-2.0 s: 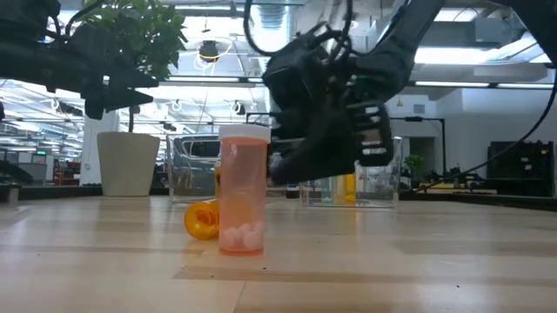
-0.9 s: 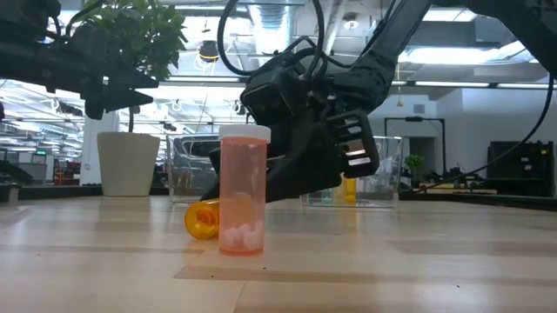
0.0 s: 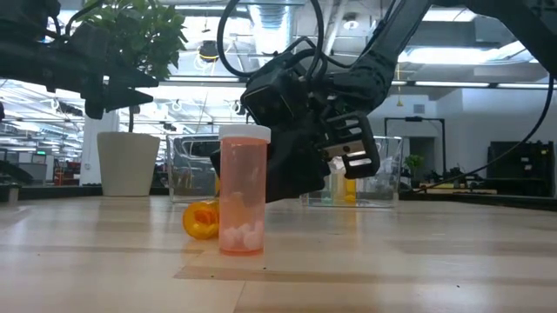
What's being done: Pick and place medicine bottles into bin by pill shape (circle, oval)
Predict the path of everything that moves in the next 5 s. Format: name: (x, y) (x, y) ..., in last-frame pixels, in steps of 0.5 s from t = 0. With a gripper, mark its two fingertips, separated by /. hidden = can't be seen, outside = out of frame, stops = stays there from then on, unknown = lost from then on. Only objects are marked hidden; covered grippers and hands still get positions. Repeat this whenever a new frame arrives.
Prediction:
small amber pill bottle: (215, 217) (216, 217) (215, 197) (215, 124) (248, 94) (257, 141) (256, 177) (257, 177) (263, 177) (271, 176) (271, 176)
clear plastic bin: (350, 171) (350, 171) (346, 171) (346, 171) (346, 171) (346, 171) (348, 171) (356, 171) (359, 171) (368, 172) (369, 172)
robot's right gripper: (242, 198)/(220, 201) (240, 197)/(221, 201) (234, 181)/(220, 187) (233, 113)/(221, 120) (263, 80)/(261, 77) (266, 134)/(264, 130) (268, 170)/(264, 166) (273, 178)/(267, 174) (274, 177)/(268, 173) (280, 167)/(272, 163) (280, 167)/(272, 163)

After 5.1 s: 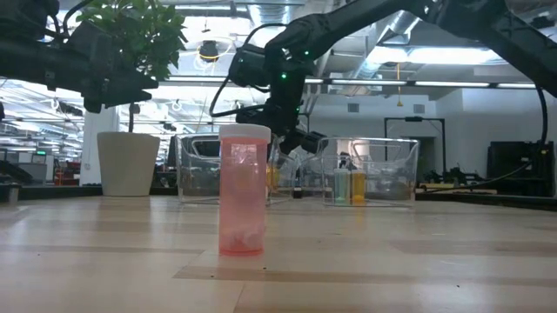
robot's left gripper: (151, 96)/(157, 87) (151, 96)/(157, 87) (151, 96)/(157, 87) (151, 96)/(157, 87) (151, 98)/(157, 89) (150, 102)/(157, 91) (150, 108)/(156, 95) (148, 112)/(155, 100) stops
robot's right gripper: (280, 167)/(271, 163) (281, 168)/(270, 163) (282, 167)/(269, 161) (283, 160)/(268, 152) (285, 44)/(278, 50) outside outside/(236, 19) (246, 90)/(217, 121) (251, 116)/(224, 138) stops

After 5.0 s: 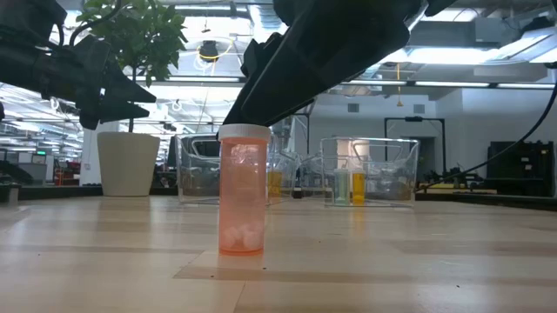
pink pill bottle with white cap: (243, 190) (243, 190) (243, 190) (254, 190) (257, 190) (258, 190) (257, 174) (286, 96) (339, 70) (359, 137) (360, 173)
robot's right gripper: (252, 115)/(227, 138) (250, 116)/(228, 137) (244, 112)/(225, 133) (228, 152)/(208, 168) (268, 155)/(243, 170) (259, 138)/(237, 153) (254, 141)/(240, 151) (294, 58)/(279, 72) (338, 36)/(336, 40) (354, 123)/(355, 126) (352, 161)/(351, 163)

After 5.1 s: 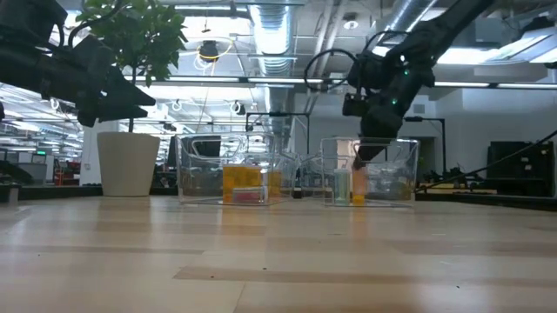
robot's left gripper: (147, 115)/(154, 105) (146, 115)/(153, 105) (146, 115)/(153, 105) (146, 114)/(154, 105) (148, 110)/(155, 100) (148, 62)/(151, 47) (152, 74)/(151, 57) (149, 87)/(147, 72) (156, 101)/(153, 85) (152, 94)/(148, 78) (153, 96)/(148, 82)
robot's right gripper: (353, 167)/(353, 168) (357, 174)/(357, 175) (360, 175)/(360, 177) (362, 175)/(361, 177) (363, 159)/(362, 163) (381, 55)/(377, 65) (411, 53)/(405, 66) (421, 63)/(410, 77) (431, 44)/(418, 60) (451, 36)/(437, 50) (440, 67)/(430, 77)

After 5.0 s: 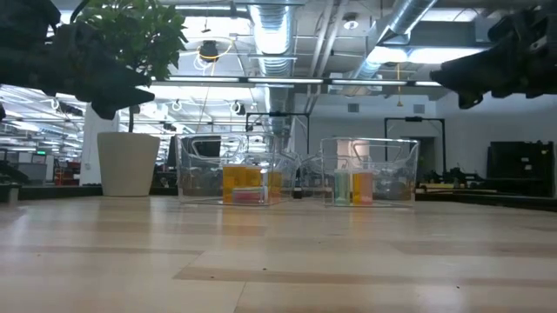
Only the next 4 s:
robot's left gripper: (153, 96)/(148, 82) (153, 97)/(150, 87) (155, 84)/(145, 73) (146, 68)/(126, 57) (148, 73)/(132, 61) stops
robot's right gripper: (440, 67)/(430, 77) (435, 81)/(428, 90) stops

